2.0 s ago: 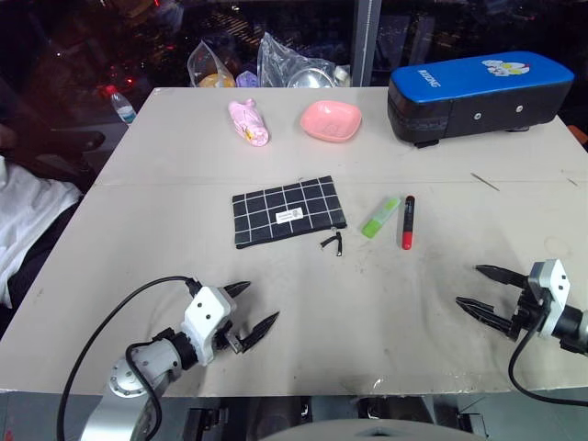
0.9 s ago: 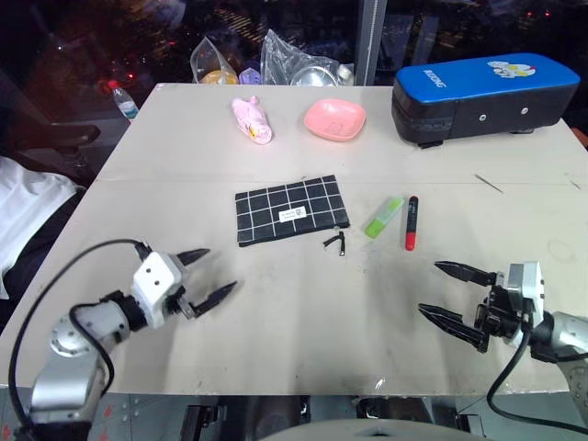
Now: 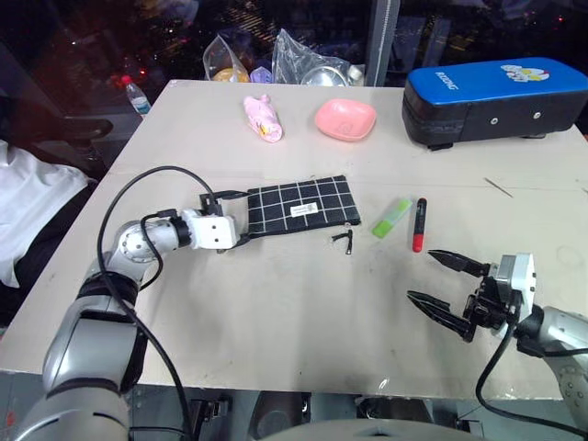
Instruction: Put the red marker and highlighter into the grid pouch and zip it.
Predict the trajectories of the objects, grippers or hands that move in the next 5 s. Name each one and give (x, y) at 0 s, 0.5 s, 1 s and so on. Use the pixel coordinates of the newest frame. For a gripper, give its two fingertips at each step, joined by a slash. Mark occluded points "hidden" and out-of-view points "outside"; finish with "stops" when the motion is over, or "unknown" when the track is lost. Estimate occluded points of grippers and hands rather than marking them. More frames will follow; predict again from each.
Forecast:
black grid pouch: (302, 206) (319, 199) (331, 187) (341, 176) (352, 175) (348, 182) (346, 185) (346, 185) (344, 186) stops
red and black marker: (419, 225) (417, 224) (413, 223) (408, 222) stops
green highlighter: (391, 218) (389, 218) (386, 217) (380, 216) stops
left gripper: (252, 194)/(260, 233) (279, 202)/(286, 226) (295, 202)/(300, 208) (299, 183)/(302, 187) (311, 186)/(314, 190) (313, 194)/(316, 198) (311, 202)/(314, 206) stops
right gripper: (407, 292)/(427, 251) (417, 274)/(443, 238) (413, 254)/(444, 223) (395, 222)/(431, 200) (388, 193)/(416, 183) (389, 188)/(402, 183) (382, 186)/(391, 183) (386, 180)/(391, 177) (381, 181)/(385, 178) (372, 184)/(376, 181) (362, 188)/(366, 185)

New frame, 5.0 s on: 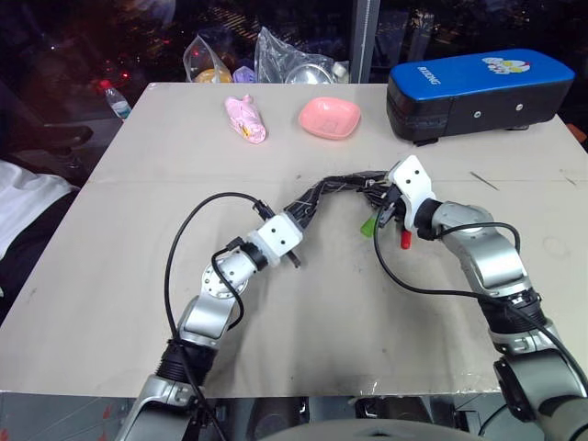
black grid pouch: (341, 186) (342, 191) (345, 197) (348, 201) (351, 205) (353, 204) (353, 204) (350, 198) (346, 193) (343, 189) (343, 189)
red and black marker: (407, 221) (407, 221) (407, 221) (407, 221) hidden hidden (407, 221) (407, 221) (406, 221) (405, 221) (443, 198)
left gripper: (313, 203)/(316, 207) (316, 215)/(319, 218) (318, 226)/(321, 230) (320, 228)/(323, 232) (322, 230)/(324, 234) (322, 229)/(324, 232) (321, 227)/(323, 231) (319, 224)/(322, 228) (311, 214)/(314, 218) (304, 204)/(307, 208) (305, 204)/(308, 208)
right gripper: (362, 188)/(366, 185) (361, 194)/(364, 191) (359, 202)/(362, 198) (349, 215)/(351, 211) (330, 233)/(332, 230) (351, 243)/(358, 221) (372, 206)/(376, 201) (352, 204)/(360, 190) (370, 212)/(391, 203) (388, 220)/(423, 216) (434, 207)/(452, 203)

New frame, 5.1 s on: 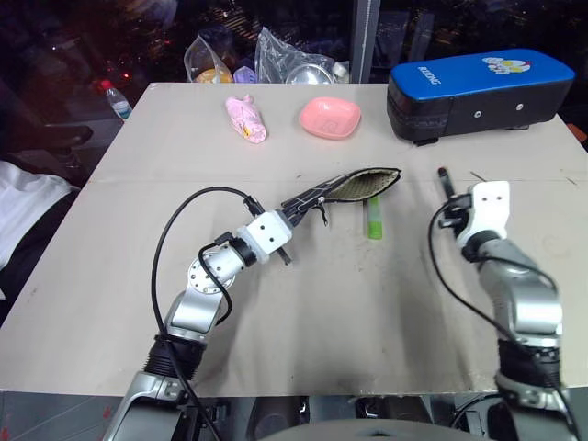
black grid pouch: (344, 189) (348, 190) (356, 195) (348, 191) (342, 180) (344, 181) (343, 180) (352, 183) (364, 189) (366, 190) (370, 191)
red and black marker: (450, 193) (404, 195) (369, 198) (350, 197) (327, 187) (330, 187) (329, 186) hidden hidden hidden hidden
green highlighter: (374, 215) (374, 215) (374, 215) (374, 215) (374, 215) (384, 212) (435, 184) (421, 171) (374, 191) (362, 191) (362, 193)
left gripper: (305, 204)/(308, 208) (309, 204)/(312, 208) (318, 210)/(321, 214) (311, 206)/(314, 209) (300, 197)/(303, 201) (302, 195)/(305, 198) (302, 195)/(304, 198) (311, 197)/(313, 201) (322, 200)/(325, 204) (325, 201)/(327, 205) (327, 202)/(329, 206)
right gripper: (444, 204)/(458, 200) (411, 204)/(416, 192) (375, 204)/(377, 190) (345, 209)/(358, 177) (368, 209)/(395, 173) (369, 226)/(396, 216) (434, 197)/(447, 186) (427, 184)/(437, 168) (385, 197)/(390, 174) (375, 203)/(388, 155) (352, 239)/(377, 215)

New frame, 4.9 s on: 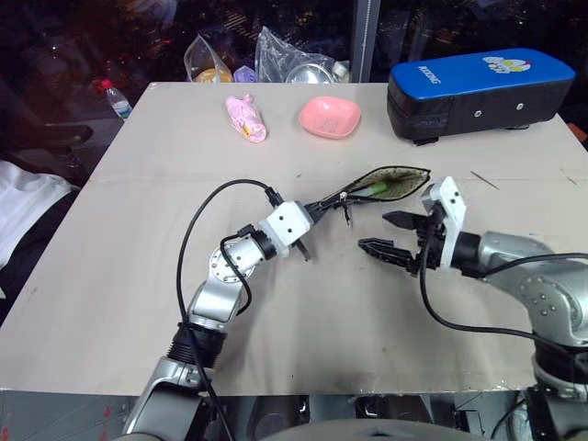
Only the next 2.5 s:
black grid pouch: (369, 190) (371, 192) (370, 196) (370, 195) (369, 194) (363, 202)
left gripper: (326, 202)/(329, 206) (328, 204)/(331, 208) (330, 209)/(333, 213) (331, 210)/(334, 214) (331, 210)/(334, 214) (311, 209)/(324, 226)
right gripper: (358, 242)/(382, 215) (327, 229)/(357, 214) (338, 214)/(341, 209) (358, 209)/(361, 205) (411, 196)/(413, 192) (417, 220)/(443, 212)

